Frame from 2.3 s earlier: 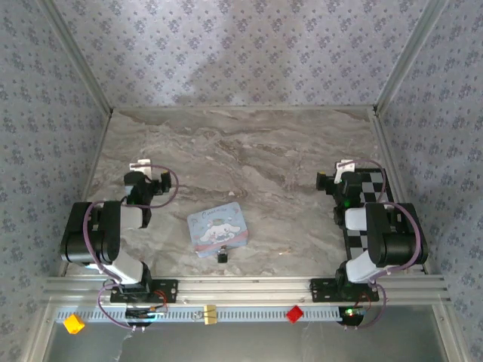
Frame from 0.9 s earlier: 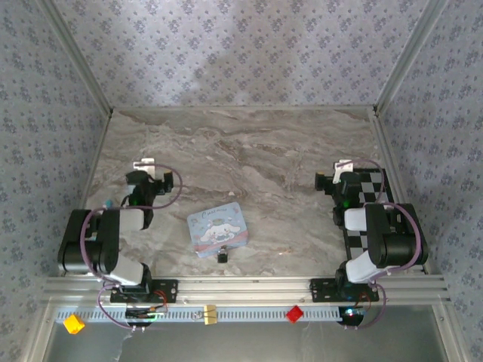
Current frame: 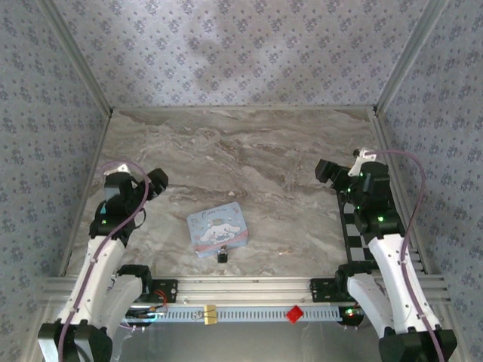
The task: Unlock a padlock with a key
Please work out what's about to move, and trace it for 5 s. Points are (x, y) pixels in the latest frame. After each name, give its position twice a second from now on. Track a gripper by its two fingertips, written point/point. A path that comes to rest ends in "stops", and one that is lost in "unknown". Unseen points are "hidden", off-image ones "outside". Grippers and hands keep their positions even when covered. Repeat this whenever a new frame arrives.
small metal key: (285, 252) (285, 252) (285, 252) (285, 252) (285, 252) (284, 249) (288, 238) (286, 217) (280, 197) (273, 177) (263, 160)
robot's left gripper: (138, 186)/(159, 172) (180, 199)/(204, 197) (177, 201)/(202, 199) (177, 201)/(202, 199) (176, 200)/(201, 198) (176, 200)/(201, 197) (178, 200)/(202, 197) (185, 192)/(209, 190) (211, 178)/(230, 180) (236, 170)/(251, 176) (241, 170)/(253, 179)
robot's right gripper: (322, 162)/(348, 168) (285, 199)/(312, 196) (280, 239)/(301, 236) (283, 246)/(296, 247) (286, 249)/(293, 249) (290, 248)/(291, 249) (291, 235)/(291, 235) (289, 213)/(289, 213) (282, 188)/(282, 188) (275, 176)/(275, 176) (264, 158)/(264, 158)

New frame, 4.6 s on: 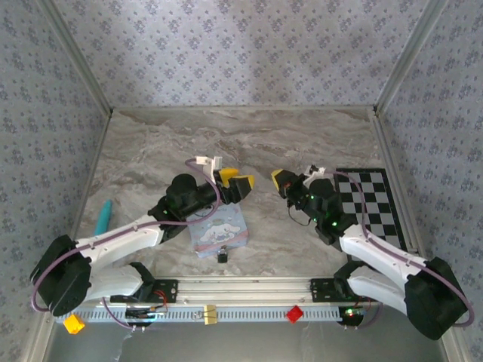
small metal key: (272, 173) (261, 156) (255, 159) (253, 162) (254, 165) (255, 166) hidden hidden (248, 210) stops
robot's left gripper: (238, 170)/(252, 175) (240, 169)/(251, 179) (251, 162)/(260, 175) (254, 167)/(259, 175) (255, 169)/(258, 174) (255, 170)/(255, 170) (254, 162)/(254, 163) (235, 196)/(235, 197) (240, 206)/(240, 207) stops
robot's right gripper: (273, 173)/(273, 173) (263, 156)/(263, 156) (252, 155)/(252, 155) (256, 155)/(256, 155) (259, 156)/(259, 156) (259, 157)/(259, 157) (271, 165)/(285, 161) (263, 211)/(271, 193) (258, 221)/(262, 204) (251, 221)/(253, 209) (250, 217)/(252, 205)

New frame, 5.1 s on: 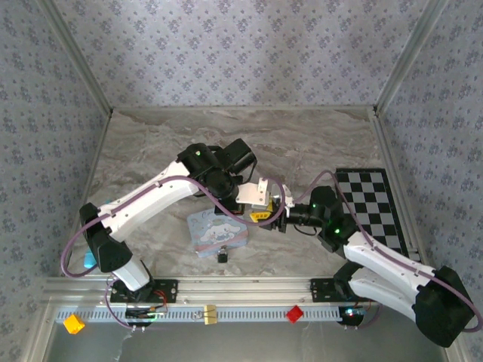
small metal key: (248, 212) (248, 212) (252, 207) (259, 199) (266, 192) (272, 189) (277, 187) (282, 185) stops
small black padlock: (223, 256) (223, 256) (223, 256) (223, 256) (223, 256) (223, 255) (223, 255) (224, 251) (226, 233) (228, 215) hidden
light blue cartoon tin box: (217, 229) (217, 229) (217, 229) (217, 229) (217, 229) (218, 229) (218, 228) (220, 224) (224, 208) (228, 191) (230, 184)
robot's left gripper: (242, 209)/(242, 210) (242, 210)/(241, 210) (242, 208)/(242, 209) (244, 203)/(243, 209) (208, 171)/(222, 182) (184, 199)/(203, 200) (191, 234)/(210, 241) (192, 241)/(212, 248) (189, 220)/(208, 224) (206, 199)/(223, 203) (225, 210)/(239, 215)
robot's right gripper: (250, 215)/(252, 205) (250, 213)/(251, 207) (250, 213)/(251, 209) (252, 209)/(252, 209) (269, 194)/(269, 194) (275, 191)/(275, 191) (283, 187)/(283, 187) stops

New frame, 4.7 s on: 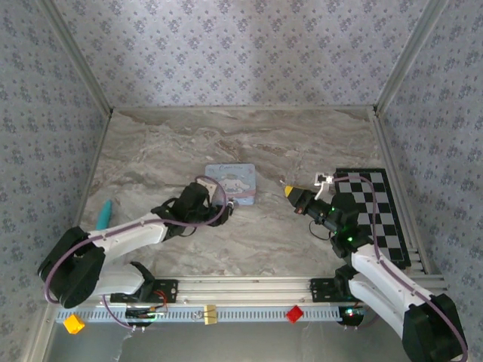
robot's left gripper: (213, 206)/(227, 209) (223, 208)/(237, 213) (228, 200)/(241, 205) (230, 199)/(239, 201) (229, 197)/(236, 198) (227, 196)/(235, 197) (222, 195)/(229, 196) (217, 196)/(226, 197) (217, 196)/(225, 196) (210, 197)/(220, 198) (210, 198)/(221, 199)

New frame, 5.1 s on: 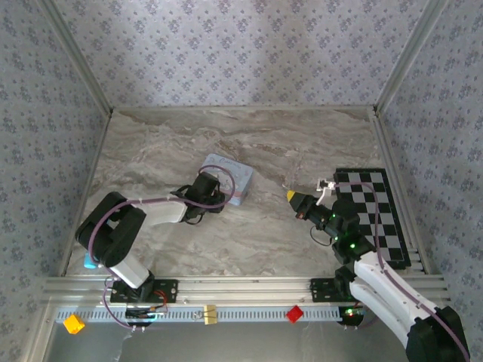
small metal key: (286, 189) (273, 199) (261, 210) (248, 216) (246, 209) (249, 207) (250, 206) (250, 205) (251, 204) stops
light blue cartoon tin box: (226, 179) (229, 178) (233, 177) (236, 176) (237, 177) (237, 176) (237, 175) (237, 174) (237, 173) stops
robot's left gripper: (211, 197)/(221, 198) (215, 198)/(223, 199) (225, 194)/(232, 193) (234, 197)/(240, 194) (238, 196)/(244, 192) (241, 196)/(246, 192) (242, 197)/(247, 192) (243, 195)/(248, 190) (245, 195)/(250, 190) (247, 195)/(251, 190) (249, 194)/(252, 188)
robot's right gripper: (289, 193)/(289, 193) (288, 194)/(288, 194) (267, 211)/(267, 211) (250, 218)/(250, 218) (248, 211)/(248, 211) (251, 210)/(251, 210) (252, 209)/(252, 209) (253, 207)/(253, 207) (253, 206)/(253, 206) (254, 204)/(254, 204) (255, 202)/(255, 202)

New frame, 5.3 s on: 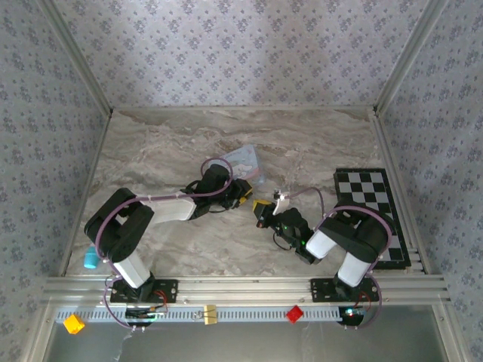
robot's right gripper: (255, 202)/(255, 202) (254, 202)/(254, 202) (254, 201)/(254, 201) (253, 200)/(253, 200) (251, 204)/(256, 202) (254, 206)/(258, 204) (248, 216)/(255, 208) (244, 217)/(250, 207) (247, 205)/(251, 198) (247, 201)/(249, 198) (250, 203)/(251, 202)

